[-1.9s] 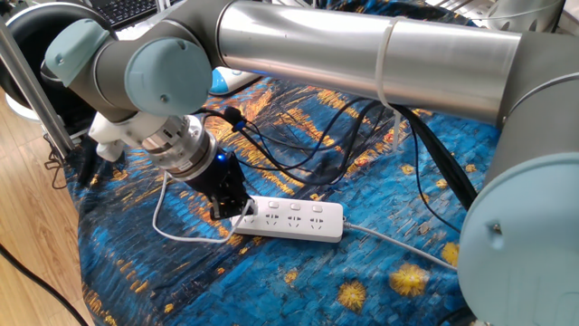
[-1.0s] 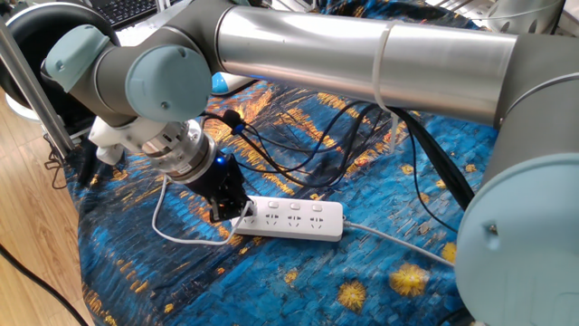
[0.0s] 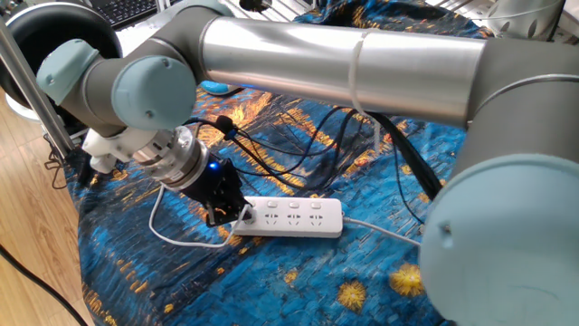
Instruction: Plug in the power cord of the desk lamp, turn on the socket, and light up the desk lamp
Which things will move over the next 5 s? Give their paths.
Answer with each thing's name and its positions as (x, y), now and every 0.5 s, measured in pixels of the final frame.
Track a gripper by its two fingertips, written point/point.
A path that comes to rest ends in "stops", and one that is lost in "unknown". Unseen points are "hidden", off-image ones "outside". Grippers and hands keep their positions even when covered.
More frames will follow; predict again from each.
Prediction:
gripper: (245, 215)/(246, 211) (242, 218)/(243, 214) (233, 218)/(234, 209) (242, 217)/(243, 186) (239, 198)/(240, 185) (243, 186)/(243, 185) (246, 186)/(247, 186) (249, 193)/(249, 193) (253, 205)/(253, 204) (257, 208)/(257, 207) (257, 209)/(257, 209)

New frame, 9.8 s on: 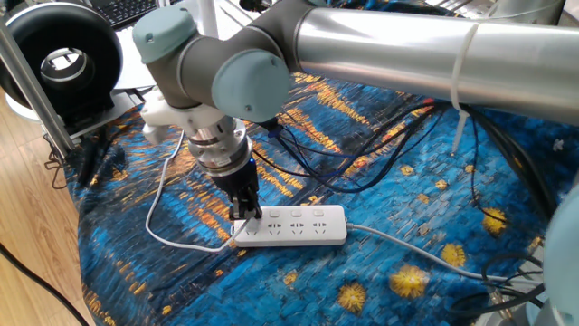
gripper: (259, 215)/(259, 214) (249, 217)/(249, 216) (246, 209)/(246, 208) (247, 201)/(247, 201) (256, 207)/(256, 206) (260, 213)/(260, 212) stops

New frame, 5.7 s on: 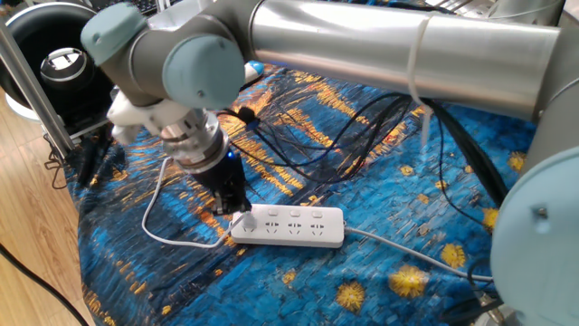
gripper: (249, 209)/(249, 208) (244, 184)/(244, 183) (237, 148)/(237, 147) (220, 144)/(220, 144) (215, 129)/(215, 128) (221, 106)/(221, 105) (231, 104)/(232, 104) (239, 91)/(239, 91) (234, 73)/(234, 73) (232, 80)/(232, 80) (229, 75)/(230, 75)

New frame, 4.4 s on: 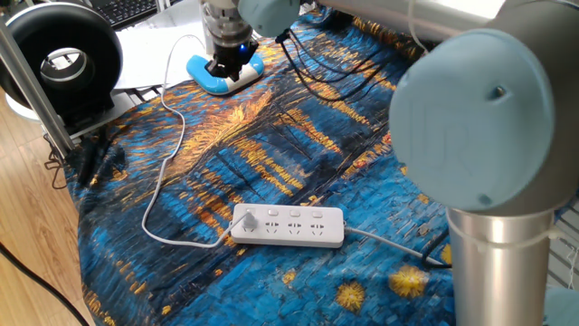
gripper: (233, 79)/(234, 79) (228, 78)/(229, 78) (226, 66)/(227, 65) (219, 53)/(219, 53) (216, 55)/(216, 54) (225, 61)/(225, 61) (233, 63)/(234, 63) (234, 68)/(234, 68) (235, 67)/(235, 67) (235, 68)/(236, 68) (237, 72)/(238, 71)

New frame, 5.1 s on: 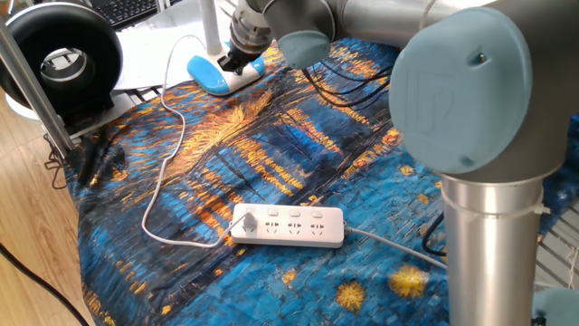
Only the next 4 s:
gripper: (238, 71)/(239, 71) (238, 64)/(239, 63) (237, 63)/(238, 63) (250, 72)/(251, 72) (263, 80)/(264, 80) (267, 84)/(268, 84) (301, 88)/(301, 88) (319, 103)/(320, 103) (323, 105)/(324, 105)

